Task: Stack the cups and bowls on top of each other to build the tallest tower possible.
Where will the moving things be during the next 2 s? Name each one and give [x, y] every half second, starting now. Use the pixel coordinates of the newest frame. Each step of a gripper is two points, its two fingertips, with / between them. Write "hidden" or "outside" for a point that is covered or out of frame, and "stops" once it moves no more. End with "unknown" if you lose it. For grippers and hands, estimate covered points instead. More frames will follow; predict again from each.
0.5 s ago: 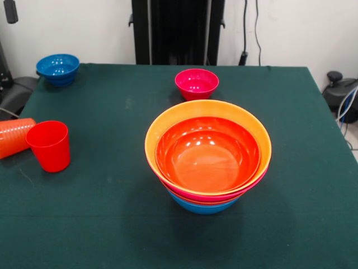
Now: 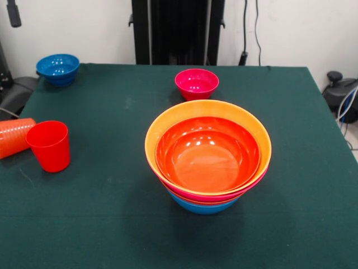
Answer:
gripper: [17, 26]/[18, 25] [42, 36]/[41, 37] [62, 41]/[58, 41] [60, 31]/[54, 32] [74, 56]/[65, 56]

